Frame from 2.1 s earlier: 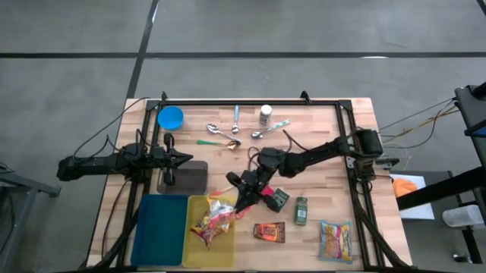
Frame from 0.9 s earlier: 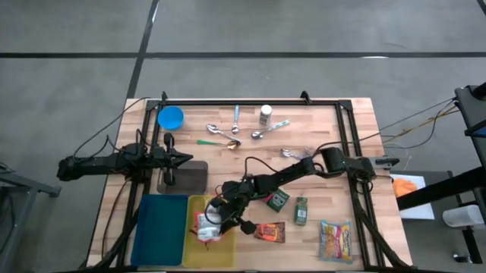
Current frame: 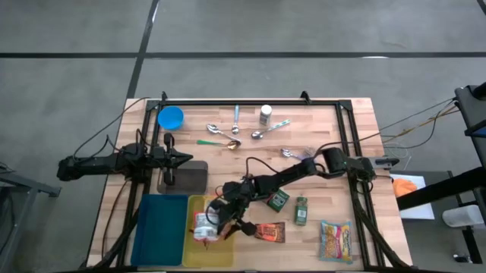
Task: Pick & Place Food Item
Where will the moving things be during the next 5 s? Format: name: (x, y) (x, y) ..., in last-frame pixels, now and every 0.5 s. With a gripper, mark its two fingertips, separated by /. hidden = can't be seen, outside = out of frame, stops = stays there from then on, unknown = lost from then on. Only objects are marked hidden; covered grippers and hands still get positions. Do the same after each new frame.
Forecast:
robot's right gripper: (224, 239)/(219, 234) (224, 240)/(214, 232) (223, 223)/(216, 212) (241, 204)/(236, 192) (266, 195)/(266, 182) (287, 197)/(292, 186) (309, 215)/(318, 207) (320, 224)/(328, 216) (318, 227)/(326, 220) (321, 230)/(327, 223) (324, 226)/(324, 226)

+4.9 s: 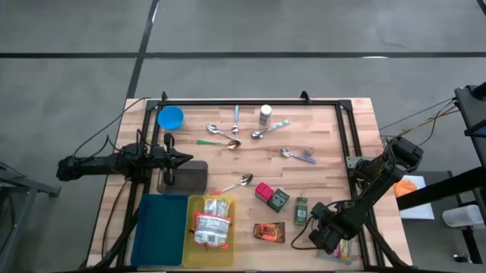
blue multicolored candy bag: (336, 241) (335, 240) hidden hidden hidden (320, 234) (308, 231) (299, 227) (286, 227) (273, 228) (250, 234)
robot's right gripper: (324, 227)/(325, 226) (324, 224)/(325, 223) (314, 217)/(314, 217) (314, 217)/(314, 217) (311, 223)/(311, 223) (307, 221)/(307, 221) (303, 221)/(303, 221) (300, 219)/(300, 219) (293, 219)/(293, 219) (279, 220)/(279, 220) (249, 228)/(249, 228)

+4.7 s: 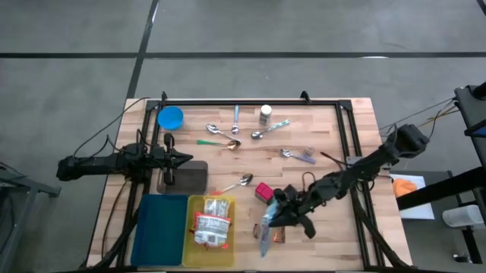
blue multicolored candy bag: (268, 228) (239, 238) (220, 246) (219, 249) (217, 249) (217, 245) (217, 243) (219, 245) stops
robot's right gripper: (268, 224)/(268, 224) (235, 231)/(235, 231) (213, 247)/(213, 247) (214, 256)/(214, 256) (213, 248)/(213, 248) (208, 228)/(208, 228) (208, 221)/(208, 221) (206, 224)/(207, 221) (199, 225)/(199, 217) (212, 223)/(211, 213) (237, 217)/(238, 207)

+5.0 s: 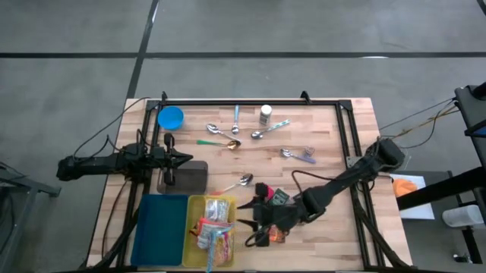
robot's right gripper: (237, 217)/(238, 207) (259, 185)/(260, 176) (271, 157)/(273, 148) (271, 158)/(273, 150) (265, 156)/(268, 148) (265, 157)/(268, 149) (274, 155)/(276, 146) (288, 146)/(290, 138) (279, 121)/(284, 115) (265, 113)/(270, 108) (264, 108)/(270, 102)

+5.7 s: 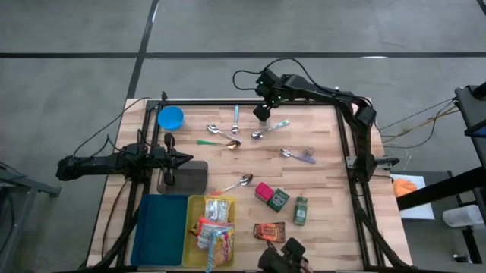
small white bottle: (265, 114) (265, 114) (265, 114) (264, 115) (261, 117) (258, 119) (253, 137) (248, 159) (243, 181) (243, 189) (243, 191)
robot's right gripper: (261, 112)/(270, 102) (262, 116)/(270, 106) (262, 118)/(269, 107) (262, 117)/(267, 110) (262, 117)/(266, 111) (257, 118)/(261, 112) (246, 141)/(249, 132) (240, 165)/(241, 155) (243, 184)/(244, 175) (242, 193)/(244, 184) (240, 195)/(243, 186)

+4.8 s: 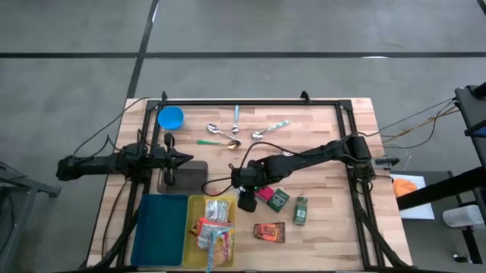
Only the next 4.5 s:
robot's right gripper: (242, 195)/(244, 187) (238, 196)/(241, 184) (237, 195)/(241, 179) (245, 189)/(250, 172) (256, 180)/(261, 162) (279, 172)/(282, 155) (289, 168)/(291, 151) stops

